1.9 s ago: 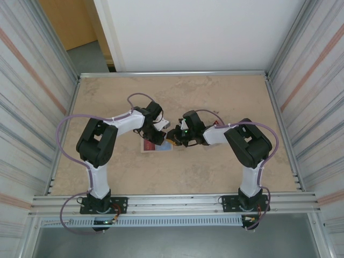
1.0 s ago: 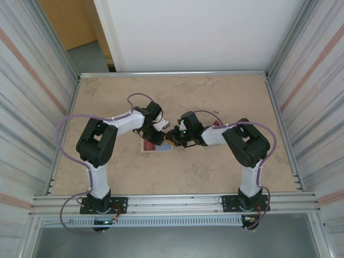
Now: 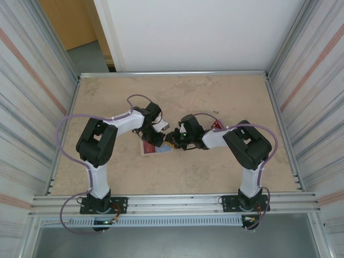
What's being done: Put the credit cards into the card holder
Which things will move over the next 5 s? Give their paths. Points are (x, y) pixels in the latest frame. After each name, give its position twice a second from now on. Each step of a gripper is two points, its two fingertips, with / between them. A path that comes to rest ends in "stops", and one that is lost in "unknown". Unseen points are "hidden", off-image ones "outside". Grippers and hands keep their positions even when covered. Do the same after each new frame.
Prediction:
robot's left gripper: (160, 146)/(160, 146) (161, 146)/(161, 146) (161, 146)/(161, 146) (161, 146)/(161, 146) (160, 146)/(161, 146) (153, 135)/(159, 137) (132, 125)/(140, 126) (130, 126)/(138, 126) (135, 128)/(139, 129) (142, 133)/(142, 133) (145, 139)/(145, 139)
robot's right gripper: (164, 141)/(166, 142) (163, 144)/(165, 146) (164, 145)/(167, 146) (163, 143)/(165, 144) (164, 144)/(164, 144) (163, 144)/(163, 144) (151, 144)/(152, 144) (147, 148)/(147, 148) (148, 142)/(149, 143) stops

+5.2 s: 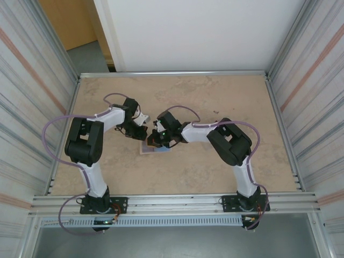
robot's left gripper: (145, 139)/(145, 139) (145, 139)/(145, 139) (143, 136)/(145, 137) (149, 119)/(155, 123) (189, 121)/(192, 125) (209, 133)/(209, 134) (207, 138)/(207, 138) stops
robot's right gripper: (147, 145)/(147, 145) (143, 149)/(143, 149) (148, 143)/(149, 143) (183, 127)/(193, 125) (219, 122)/(234, 121) (223, 125)/(238, 126) (222, 128)/(234, 129) (219, 127)/(230, 129) (219, 129)/(229, 130) (221, 129)/(229, 130) (222, 127)/(230, 128)

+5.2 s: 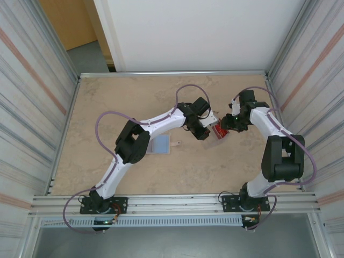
red credit card: (220, 128) (221, 127) (222, 127) (221, 126) (216, 126) (194, 130) (173, 135) (162, 139) (160, 142) (157, 145) (157, 145)
robot's left gripper: (205, 138)/(205, 138) (206, 137)/(206, 138) (206, 137)/(206, 137) (206, 137)/(206, 137) (200, 133)/(202, 136) (169, 119)/(173, 123) (139, 132)/(141, 133) (142, 141)/(142, 141) (143, 145)/(143, 145) stops
robot's right gripper: (223, 127)/(229, 128) (224, 127)/(228, 127) (224, 127)/(226, 127) (224, 126)/(225, 126) (222, 124)/(222, 124) (213, 119)/(213, 119) (177, 129)/(177, 129) (162, 139)/(162, 139) (159, 141)/(159, 141) (161, 144)/(161, 144) (160, 144)/(160, 144)

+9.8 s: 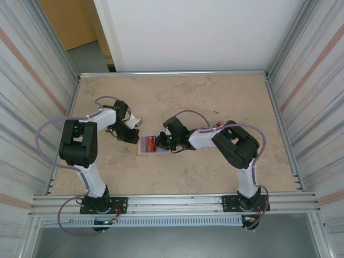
robot's left gripper: (137, 143)/(138, 143) (138, 144)/(138, 144) (138, 144)/(138, 144) (138, 144)/(138, 144) (138, 144)/(138, 144) (138, 144)/(139, 144) (153, 145)/(154, 146) (160, 148)/(160, 148) (158, 149)/(158, 149) stops
robot's right gripper: (155, 144)/(155, 145) (152, 144)/(153, 144) (150, 144)/(151, 145) (149, 145)/(152, 146) (148, 148)/(152, 148) (152, 148)/(157, 148) (167, 146)/(168, 146) (166, 145)/(166, 145) (166, 147)/(166, 147) stops

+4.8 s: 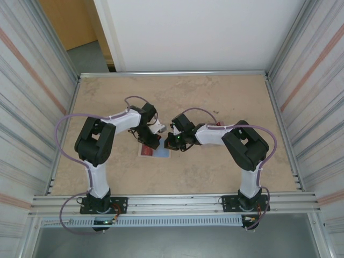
robot's left gripper: (157, 149)/(157, 149) (153, 145)/(153, 145) (153, 140)/(154, 140) (150, 135)/(151, 135) (141, 133)/(143, 133) (155, 141)/(156, 141) (153, 142)/(154, 143) (152, 142)/(152, 142) (147, 138)/(149, 139) (135, 130)/(139, 131) (155, 125)/(155, 125)
robot's right gripper: (165, 147)/(165, 147) (164, 148)/(164, 148) (160, 146)/(160, 146) (154, 147)/(154, 147) (152, 146)/(152, 146) (157, 146)/(157, 146) (160, 147)/(160, 147) (160, 147)/(160, 147) (155, 147)/(155, 147) (147, 147)/(147, 147) (176, 124)/(180, 125)

